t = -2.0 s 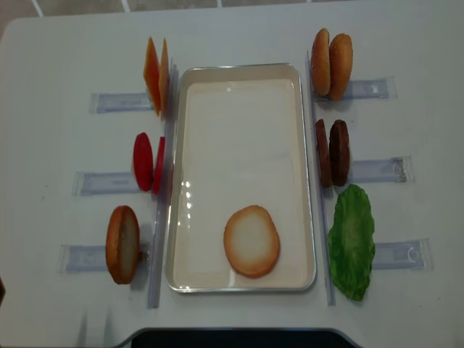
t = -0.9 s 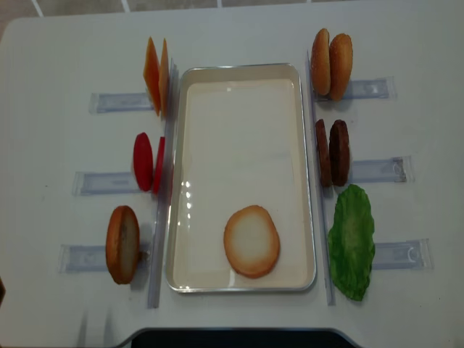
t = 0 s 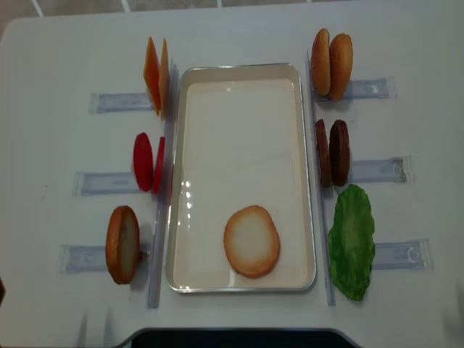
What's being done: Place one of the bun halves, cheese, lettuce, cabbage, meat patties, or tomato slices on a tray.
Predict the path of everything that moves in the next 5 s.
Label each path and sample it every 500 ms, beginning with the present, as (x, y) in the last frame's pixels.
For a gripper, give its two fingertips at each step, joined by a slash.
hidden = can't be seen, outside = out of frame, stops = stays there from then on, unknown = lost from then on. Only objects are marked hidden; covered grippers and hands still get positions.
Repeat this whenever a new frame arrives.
green lettuce leaf: (355, 238) (355, 238) (355, 238) (355, 238) (355, 238) (355, 238) (355, 238) (354, 237) (349, 232) (288, 199) (243, 201)
black robot gripper: outside outside outside outside (387, 228)/(389, 217) (361, 234)/(356, 218) (352, 236)/(338, 219) (357, 237)/(338, 222) (356, 232)/(345, 224) (304, 203)/(300, 196) (257, 203)/(256, 196)

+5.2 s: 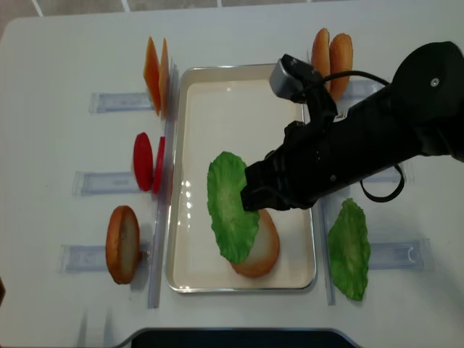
green lettuce leaf: (233, 207) (235, 232) (241, 228) (246, 232) (249, 235) stops
black robot gripper: (245, 207)/(244, 201) (246, 229)/(245, 222) (255, 225)/(254, 218) (266, 227)/(256, 225) (292, 215)/(272, 213) (330, 189)/(313, 177) outside outside outside outside outside

